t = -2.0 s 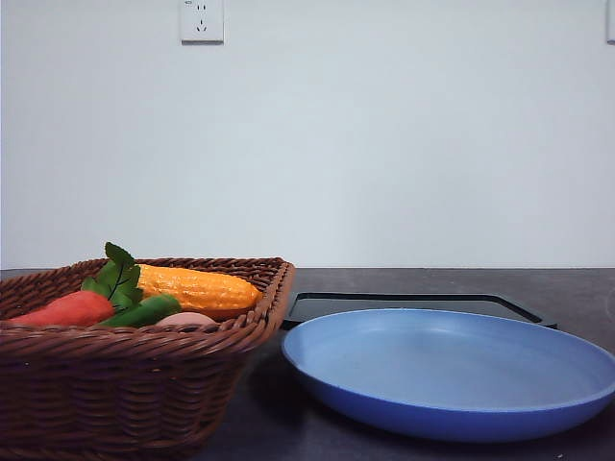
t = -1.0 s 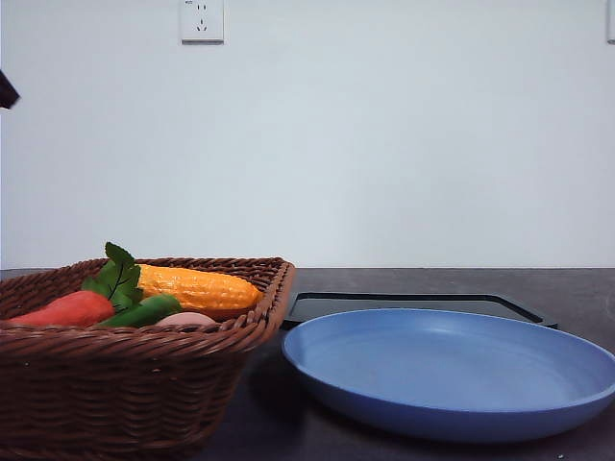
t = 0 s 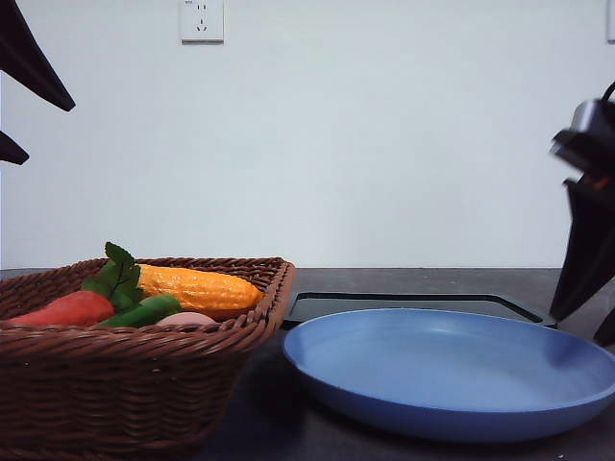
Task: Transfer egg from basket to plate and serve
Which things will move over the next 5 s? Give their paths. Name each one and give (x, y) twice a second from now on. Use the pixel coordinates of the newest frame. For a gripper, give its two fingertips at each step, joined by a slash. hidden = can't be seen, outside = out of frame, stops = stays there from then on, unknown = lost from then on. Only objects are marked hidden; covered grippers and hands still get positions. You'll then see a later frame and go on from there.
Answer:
blue plate: (452, 374) (454, 369) (467, 336) (476, 319) (477, 322) (477, 322) (481, 325) (481, 312) (469, 270) (461, 245) (465, 255)
brown egg: (185, 336) (185, 336) (185, 336) (185, 336) (185, 336) (179, 336) (153, 335) (193, 303) (342, 226) (434, 192) (426, 217)
robot's left gripper: (31, 149)/(63, 111) (29, 152)/(62, 113) (84, 164)/(126, 109) (170, 256)/(228, 227) (167, 349)/(230, 340) (170, 371)/(222, 366) (183, 371)/(202, 369) (176, 281)/(192, 280) (384, 93)/(403, 81) (460, 218)/(485, 212) (442, 222)/(509, 205)
robot's right gripper: (555, 320)/(588, 339) (559, 372)/(559, 372) (586, 310)/(586, 310) (590, 296)/(590, 296) (590, 296)/(590, 296) (590, 296)/(590, 296) (590, 296)/(590, 296) (607, 274)/(607, 274) (584, 250)/(584, 250) (581, 247)/(581, 247) (595, 258)/(595, 258)

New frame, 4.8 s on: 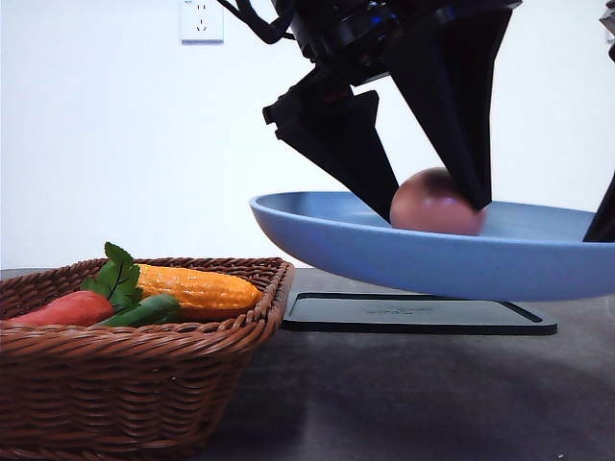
blue plate: (461, 246) (471, 270) (467, 254) (420, 276) (407, 295) stops
brown egg: (437, 209) (408, 230) (434, 245) (392, 268) (376, 288) (370, 289) stops
robot's left gripper: (443, 224)/(511, 208) (361, 104)/(413, 71) outside outside outside outside outside (96, 33)/(96, 33) (65, 49)/(65, 49) (46, 11)/(46, 11) outside
robot's right gripper: (581, 247)/(581, 247) (602, 270)/(602, 270) (560, 255)/(560, 255) (482, 284)/(482, 284) (467, 296)/(488, 311) (505, 201)/(521, 209) (531, 37)/(531, 37) (560, 40)/(560, 40) (562, 89)/(562, 89) (559, 81)/(559, 81) (559, 81)/(559, 81)

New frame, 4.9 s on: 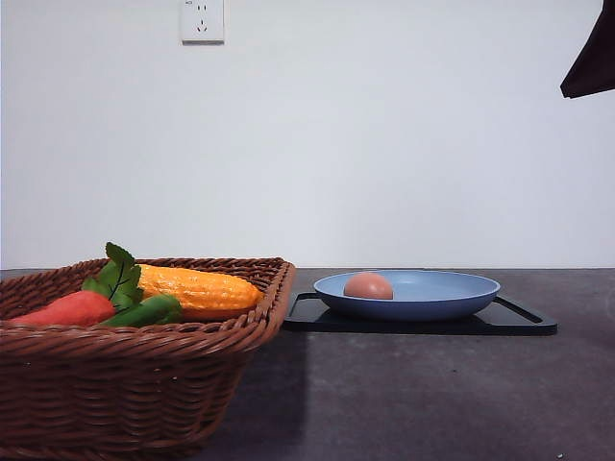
robot's right gripper: (559, 81)/(559, 81) (559, 81)/(559, 81) (559, 81)/(559, 81) (559, 81)/(559, 81) outside outside outside stops

